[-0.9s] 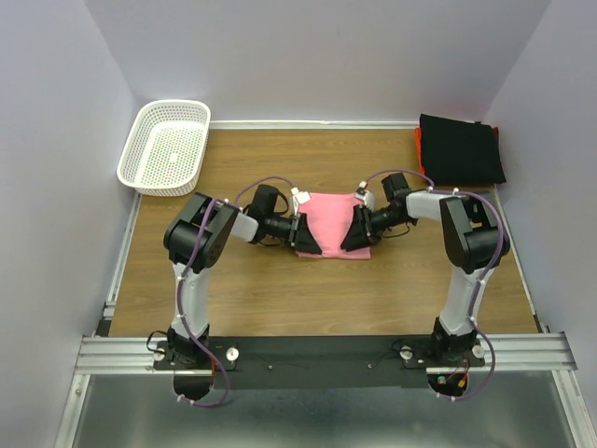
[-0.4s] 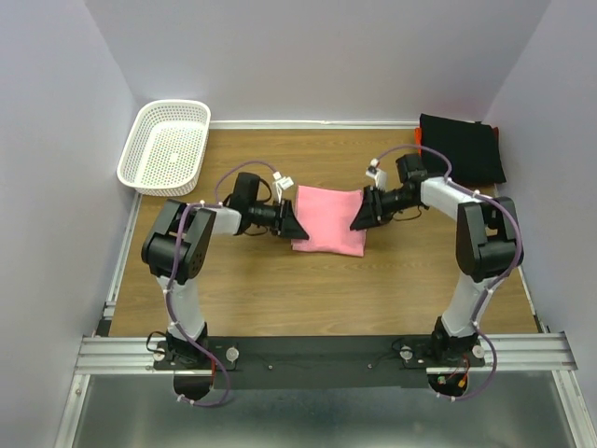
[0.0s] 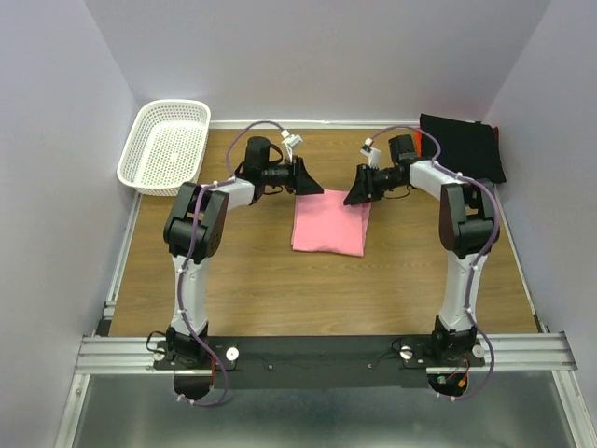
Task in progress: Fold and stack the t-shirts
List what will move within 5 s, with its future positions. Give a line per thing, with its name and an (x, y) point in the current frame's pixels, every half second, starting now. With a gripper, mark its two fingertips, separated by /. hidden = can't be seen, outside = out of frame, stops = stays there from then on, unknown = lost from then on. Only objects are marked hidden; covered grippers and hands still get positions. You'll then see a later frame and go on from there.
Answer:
pink folded t-shirt: (331, 222) (333, 213) (333, 211) (333, 211) (333, 211) (333, 211) (333, 210) (334, 210) (334, 209) (366, 178) (398, 147)
robot's left gripper: (319, 187)/(323, 189) (298, 188)/(304, 188) (332, 160)/(343, 179) (365, 225)/(364, 245) (364, 234)/(363, 239) (364, 227)/(364, 227) (368, 224)/(368, 224) (367, 225)/(367, 225) (364, 221)/(364, 226) (317, 181)/(324, 199) (294, 194)/(306, 219)
robot's right gripper: (345, 203)/(350, 203) (344, 190)/(352, 191) (364, 166)/(382, 168) (380, 195)/(400, 204) (379, 203)/(397, 214) (371, 212)/(384, 228) (364, 206)/(372, 223) (352, 200)/(357, 212) (353, 202)/(353, 202) (370, 166)/(370, 166) (406, 129)/(406, 129)

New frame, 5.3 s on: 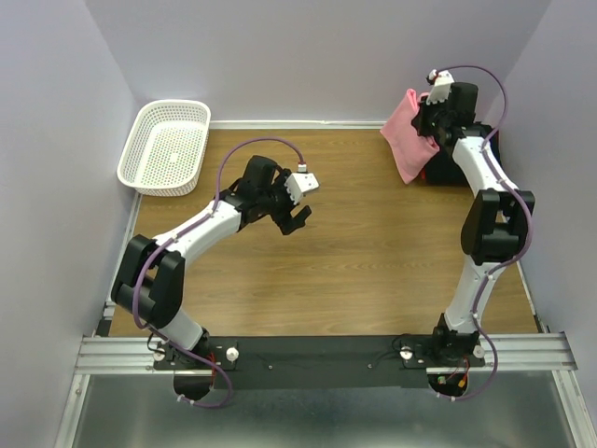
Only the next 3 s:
pink folded t-shirt: (410, 136) (428, 126) (440, 132) (451, 137) (456, 142) stops
robot's left gripper: (292, 199)/(304, 224) (291, 198)/(304, 223) (291, 199)/(303, 223) (290, 201)/(302, 225) (288, 204)/(300, 228) (245, 178)/(265, 197) (223, 174)/(248, 190)
robot's right gripper: (414, 122)/(414, 122) (433, 111)/(433, 111) (454, 108)/(454, 108) (469, 123)/(469, 123) (466, 131)/(487, 128) (475, 105)/(505, 103) (435, 156)/(460, 157)

